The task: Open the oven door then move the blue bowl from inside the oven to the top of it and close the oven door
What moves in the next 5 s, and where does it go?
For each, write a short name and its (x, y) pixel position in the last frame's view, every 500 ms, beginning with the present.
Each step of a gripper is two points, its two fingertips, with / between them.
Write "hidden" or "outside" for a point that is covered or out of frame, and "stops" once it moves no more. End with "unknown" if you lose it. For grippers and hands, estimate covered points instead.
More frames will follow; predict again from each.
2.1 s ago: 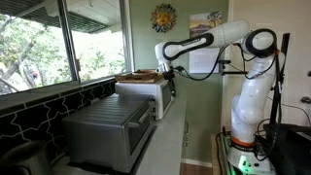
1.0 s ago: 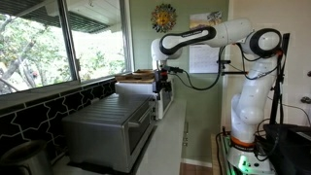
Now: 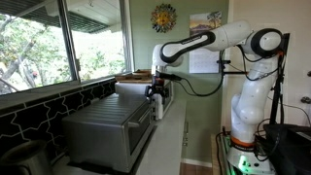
toaster oven door: (139, 128) (139, 128) (143, 130) (146, 132) (150, 134) (153, 137) (155, 139) (156, 142) (158, 147) stops
gripper: (163, 104)/(150, 104) (164, 105)/(151, 106) (170, 107)/(157, 108) (177, 109)/(165, 112) (183, 112)/(172, 115) (188, 115)/(177, 120) (190, 116)/(179, 121) (192, 118)/(182, 124) (193, 120)/(183, 127) (187, 119)/(176, 124) (186, 120)/(174, 124)

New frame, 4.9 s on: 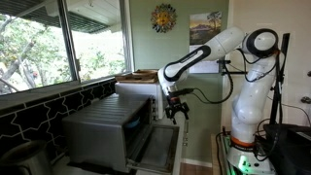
gripper: (187, 119)/(176, 124) (178, 122)/(163, 122) (167, 121)/(152, 118) (168, 126)/(152, 122) (169, 127)/(153, 122) (157, 121)/(143, 114) (153, 125)/(141, 117) (148, 125)/(138, 116) (145, 127)/(137, 117) (141, 128)/(136, 121) (137, 123)/(136, 122)

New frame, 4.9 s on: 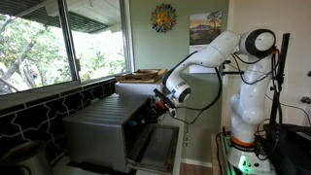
blue bowl: (129, 120) (129, 120) (132, 120) (138, 120) (143, 121) (148, 122) (155, 113) (154, 102) (144, 99) (133, 100) (127, 102)
gripper: (137, 124)/(137, 123) (137, 123)/(137, 122) (140, 123)/(140, 122) (145, 123)/(144, 123) (148, 120)/(147, 120) (157, 123)/(156, 122) (168, 115)/(167, 115) (168, 101)/(167, 101) (155, 99)/(154, 99) (143, 100)/(142, 100) (135, 102)/(135, 102)

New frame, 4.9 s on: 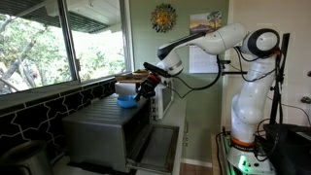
gripper: (137, 102)/(136, 101) (141, 103)/(135, 101) (158, 100)/(144, 94) (168, 101)/(156, 94) (175, 103)/(164, 98) (175, 106)/(167, 100) (176, 116)/(172, 111) (177, 123)/(173, 118) (177, 128)/(173, 123) (178, 127)/(172, 119) (177, 121)/(171, 111)

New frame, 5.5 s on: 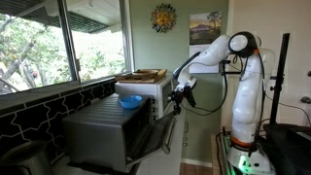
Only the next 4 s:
toaster oven door: (154, 138) (152, 136) (149, 134) (146, 131) (142, 129) stops
gripper: (175, 115)/(170, 103) (173, 112)/(168, 99) (169, 109)/(164, 96) (165, 108)/(160, 95) (161, 107)/(156, 95) (162, 105)/(156, 94) (169, 96)/(164, 88) (175, 83)/(171, 77) (177, 80)/(173, 75)

